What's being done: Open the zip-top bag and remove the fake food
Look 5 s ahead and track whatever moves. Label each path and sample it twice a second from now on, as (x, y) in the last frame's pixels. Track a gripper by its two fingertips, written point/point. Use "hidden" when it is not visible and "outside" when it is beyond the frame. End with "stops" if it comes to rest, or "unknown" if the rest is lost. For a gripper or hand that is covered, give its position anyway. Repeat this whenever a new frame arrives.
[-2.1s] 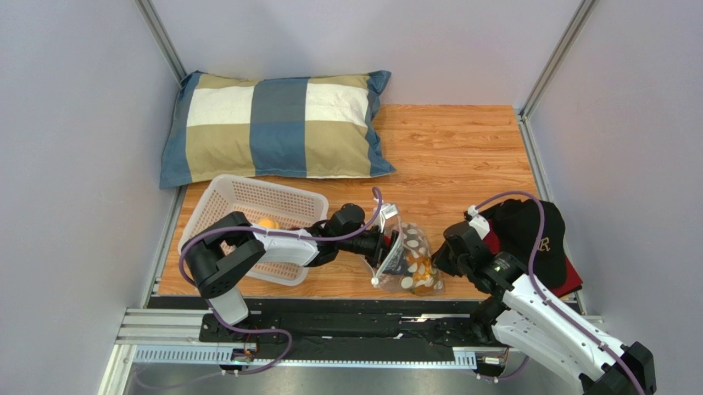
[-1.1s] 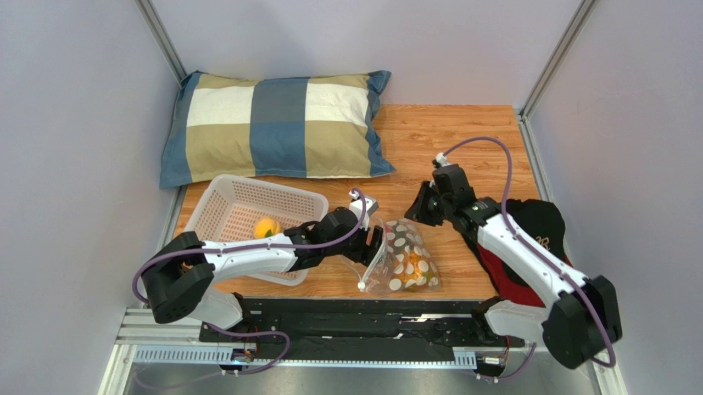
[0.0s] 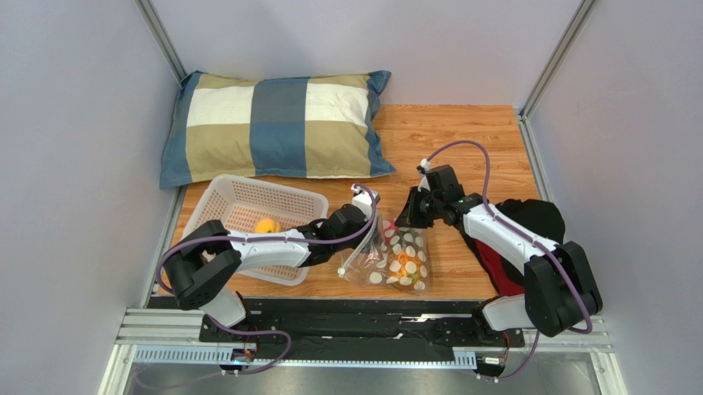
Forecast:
clear polka-dot zip-top bag: (388, 257) (390, 259) (388, 261) (388, 263) (391, 261) (394, 260) (399, 238) (379, 252) stops
toy pineapple: (405, 261) (405, 261) (398, 274) (400, 275) (402, 279) (406, 274) (416, 257) (403, 257) stops
bright red toy tomato: (391, 229) hidden hidden hidden (381, 263) (376, 269) (328, 246) (280, 250) (261, 262) (256, 259) (255, 260)
robot's left gripper: (377, 238)/(381, 239) (374, 239)/(391, 246) (371, 232)/(394, 243) (377, 232)/(393, 240) (378, 247)/(392, 255) (373, 251)/(387, 259) (317, 239)/(335, 244) (260, 243)/(279, 233) (243, 260)/(269, 241) (252, 245)/(276, 229) (277, 242)/(295, 237)
robot's right gripper: (397, 222)/(397, 222) (395, 225)/(395, 225) (391, 240)/(391, 240) (407, 226)/(408, 226) (417, 240)/(442, 251) (410, 240)/(410, 240) (422, 230)/(423, 230) (412, 213)/(441, 218) (355, 240)/(388, 230) (325, 252)/(358, 237) (343, 245)/(343, 245)

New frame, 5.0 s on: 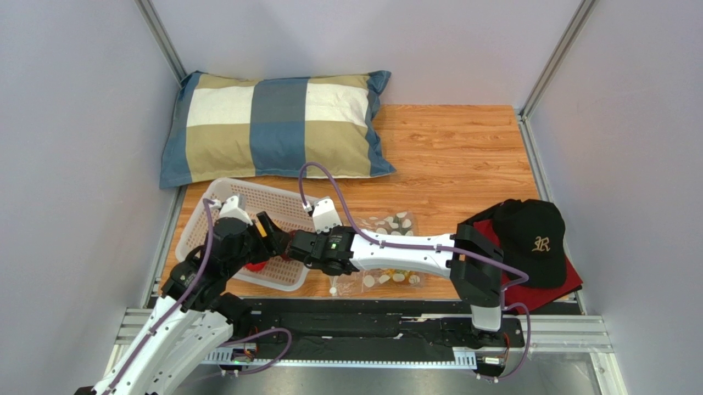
clear polka-dot zip-top bag: (376, 256) (368, 251) (370, 247) (375, 243) (369, 239) (364, 234) (365, 241) (365, 242) (368, 247) stops
toy pineapple: (399, 257) hidden (390, 248) (389, 249) (382, 246) (376, 247) (376, 255) (376, 258) (378, 263) (372, 260) (368, 258)
robot's left gripper: (271, 243)/(291, 236) (343, 252)/(346, 252) (366, 241)/(369, 241) (364, 243)/(374, 242) (367, 236)/(384, 235) (380, 232)/(389, 232) (382, 229)/(382, 229) (380, 237)/(383, 238) (385, 244)/(396, 247) (392, 242)/(392, 242) (380, 231)/(380, 231)
robot's right gripper: (342, 245)/(343, 245) (354, 235)/(354, 235) (362, 239)/(380, 235) (422, 225)/(438, 229) (393, 228)/(404, 230) (388, 232)/(395, 234) (397, 229)/(416, 234) (401, 239)/(418, 247) (397, 243)/(398, 244) (397, 240)/(398, 240) (409, 235)/(409, 235)

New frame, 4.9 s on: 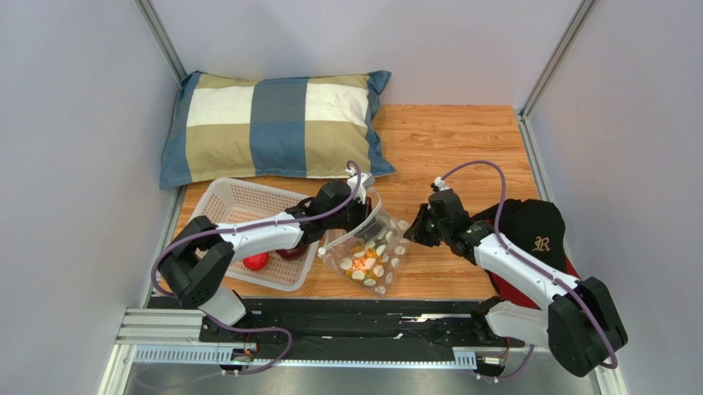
clear polka-dot zip-top bag: (367, 247) (384, 249) (387, 243) (383, 241) (381, 235) (379, 235) (384, 238) (411, 250) (417, 253) stops
toy pineapple: (367, 258) (376, 260) (362, 235) (356, 216) (356, 210) (359, 211) (362, 215) (382, 236) (386, 241) (386, 243) (383, 249)
robot's left gripper: (382, 231)/(382, 231) (372, 230)/(372, 230) (344, 213)/(344, 213) (281, 193)/(281, 193) (335, 213)/(341, 215) (348, 205)/(351, 206) (346, 197)/(346, 197) (366, 236)/(366, 236) (343, 222)/(371, 223) (352, 231)/(376, 222) (359, 231)/(368, 228)
robot's right gripper: (406, 234)/(407, 234) (424, 236)/(424, 236) (427, 238)/(427, 238) (428, 236)/(428, 236) (422, 222)/(445, 228) (413, 217)/(438, 222) (395, 230)/(420, 230) (403, 224)/(432, 226) (400, 222)/(426, 224) (399, 225)/(425, 227) (397, 234)/(422, 236)

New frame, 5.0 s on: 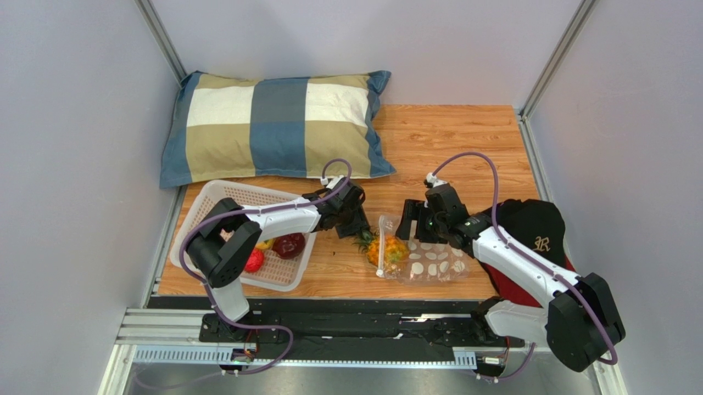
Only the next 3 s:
clear polka-dot zip-top bag: (421, 253) (405, 260) (391, 251) (377, 234) (369, 235) (371, 248) (371, 248)
toy pineapple: (383, 249) (369, 250) (357, 224) (321, 189) (293, 215) (288, 229) (286, 230)
dark red toy apple: (288, 244) (289, 242) (289, 242) (289, 242) (288, 247) (280, 268) (277, 268)
robot's left gripper: (357, 232)/(369, 227) (360, 216)/(360, 216) (346, 193)/(346, 193) (286, 183)/(286, 183) (228, 205)/(228, 205) (253, 207)/(260, 205) (299, 225)/(316, 221)

